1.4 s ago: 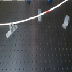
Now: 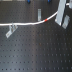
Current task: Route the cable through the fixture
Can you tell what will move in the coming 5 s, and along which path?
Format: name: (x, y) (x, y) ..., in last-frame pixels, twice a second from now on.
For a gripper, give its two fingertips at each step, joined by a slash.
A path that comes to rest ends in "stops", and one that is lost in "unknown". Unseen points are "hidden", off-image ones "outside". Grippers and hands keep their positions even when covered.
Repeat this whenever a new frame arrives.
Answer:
white cable with red tape: (38, 23) (39, 22) (40, 22) (40, 22) (40, 22) (40, 22) (39, 22) (39, 21) (40, 20) stops
robot gripper: (71, 8)/(71, 7) (68, 11)/(69, 10) (66, 14)/(67, 13) (64, 14)/(65, 13) (62, 15)/(63, 13) (60, 15)/(61, 13) (60, 15)/(60, 14) (59, 15)/(60, 14) (61, 15)/(61, 13) (60, 15)/(60, 14) (59, 14)/(60, 12)

